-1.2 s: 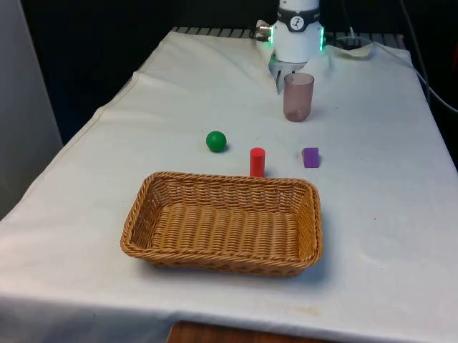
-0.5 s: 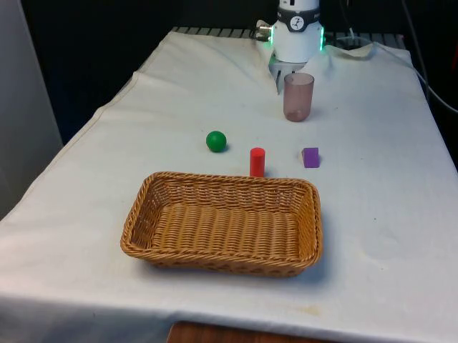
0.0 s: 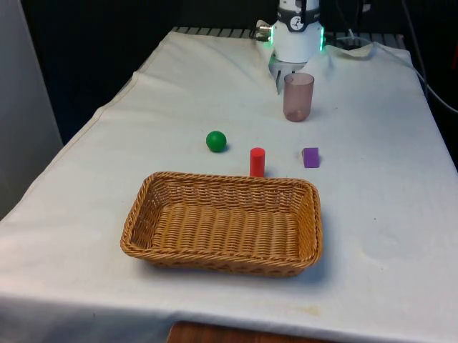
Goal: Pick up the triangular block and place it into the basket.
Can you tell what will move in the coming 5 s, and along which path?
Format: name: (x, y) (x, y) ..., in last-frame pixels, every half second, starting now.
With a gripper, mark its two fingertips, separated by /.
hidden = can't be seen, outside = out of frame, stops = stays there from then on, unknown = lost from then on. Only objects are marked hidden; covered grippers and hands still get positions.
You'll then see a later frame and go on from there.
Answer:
purple triangular block: (311, 157) (311, 157) (311, 157) (311, 157) (311, 157) (311, 157) (311, 157) (312, 158) (313, 150) (315, 135) (317, 114)
black two-finger gripper: (303, 22)/(359, 25) (314, 42)/(369, 45) (316, 63)/(369, 67) (311, 86)/(362, 89) (304, 109)/(353, 112) (294, 127)/(341, 131) (290, 141)/(337, 145) (300, 152)/(324, 154) (304, 147)/(322, 148) (305, 131)/(324, 133) (307, 111)/(328, 113)

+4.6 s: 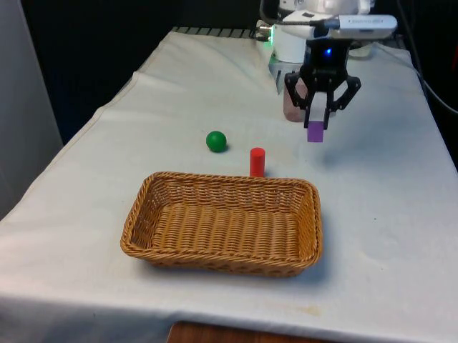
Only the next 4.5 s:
purple triangular block: (316, 131) (318, 110) (315, 115) (306, 127) (283, 153) (251, 181) (221, 208) (218, 226) stops
black two-finger gripper: (306, 128)/(325, 129) (308, 106)/(328, 109) (304, 111)/(326, 113) (295, 122)/(318, 125) (272, 147)/(296, 152) (240, 175)/(264, 180) (211, 202)/(233, 207) (207, 210)/(245, 217) (199, 204)/(255, 214) (200, 180)/(257, 189)

